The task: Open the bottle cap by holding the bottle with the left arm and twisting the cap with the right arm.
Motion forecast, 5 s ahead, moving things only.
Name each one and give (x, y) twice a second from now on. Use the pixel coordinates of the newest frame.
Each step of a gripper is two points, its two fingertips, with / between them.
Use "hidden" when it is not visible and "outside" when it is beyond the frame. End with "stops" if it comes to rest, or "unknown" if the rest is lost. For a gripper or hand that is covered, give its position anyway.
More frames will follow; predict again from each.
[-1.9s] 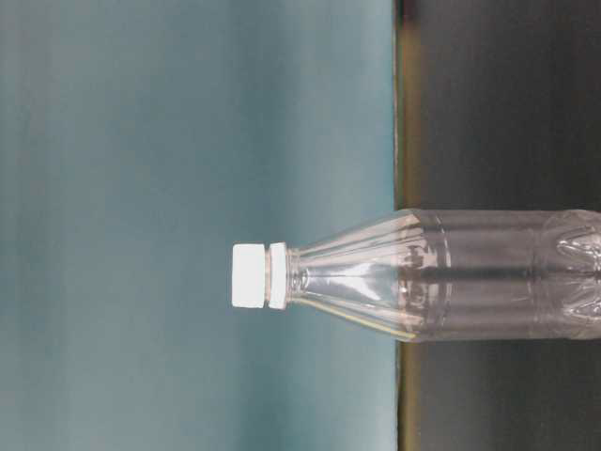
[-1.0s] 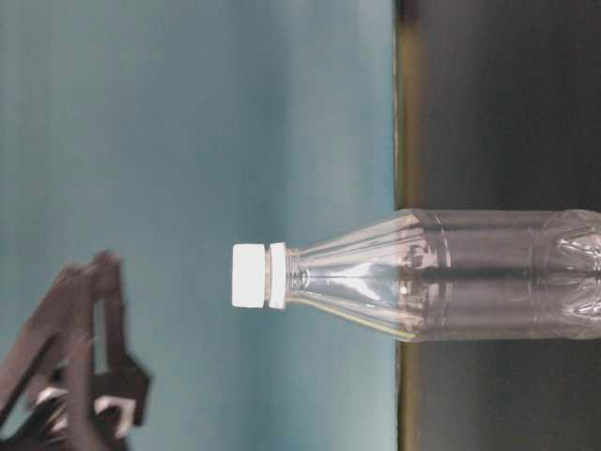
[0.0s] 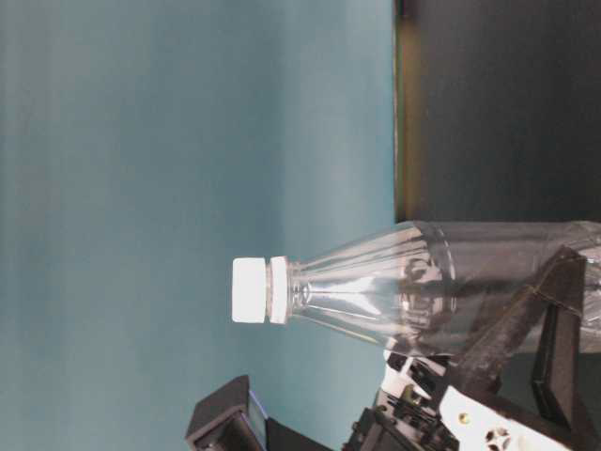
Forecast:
clear plastic bottle: (443, 288) (443, 288) (443, 287) (443, 286) (443, 284) (443, 281) (443, 275) stops
white bottle cap: (249, 290) (249, 289) (249, 288) (249, 286) (249, 283) (248, 277) (247, 269) (248, 274) stops
left gripper: outside outside outside (179, 322)/(217, 238) (238, 311)/(257, 254) (249, 289)/(254, 264) (251, 259)/(247, 277) (254, 259)/(249, 286) (249, 266)/(250, 294) (181, 278)/(200, 263) (160, 317)/(187, 234)
right gripper: (574, 251)/(507, 260) (575, 249)/(507, 263) (577, 248)/(507, 266) (578, 246)/(507, 267) (578, 245)/(507, 265) (579, 244)/(507, 262) (579, 241)/(509, 257) (578, 239)/(509, 254) stops

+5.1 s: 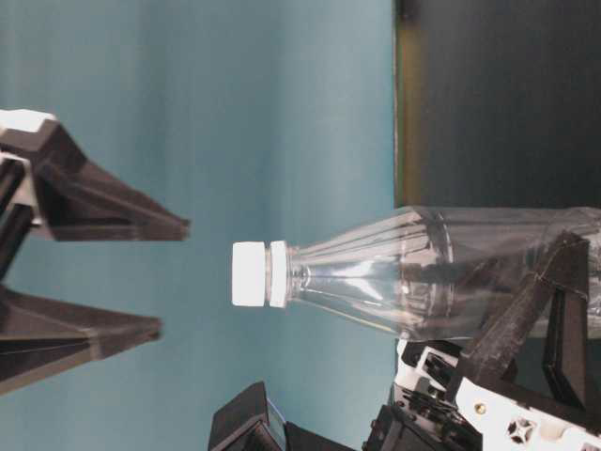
left gripper: (161, 328)/(189, 229) (242, 305)/(252, 240) (248, 283)/(252, 259) (242, 270)/(244, 270) (230, 265)/(231, 274) (217, 260)/(218, 279) (146, 280)/(171, 217) (195, 327)/(217, 230) (249, 292)/(257, 236) (252, 277)/(251, 249) (253, 254)/(246, 266)
right gripper: (577, 235)/(509, 251) (577, 234)/(509, 250) (577, 234)/(509, 250) (578, 232)/(509, 248) (579, 229)/(510, 246) (579, 225)/(511, 243) stops

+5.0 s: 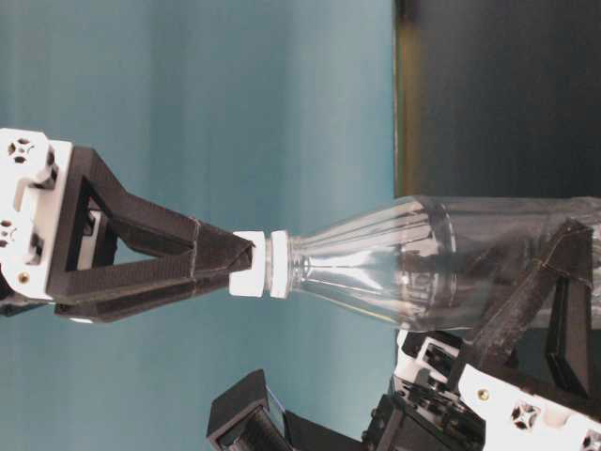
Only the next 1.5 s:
left gripper: (253, 254)/(246, 266) (254, 251)/(246, 270) (257, 238)/(248, 262) (170, 153)/(181, 183)

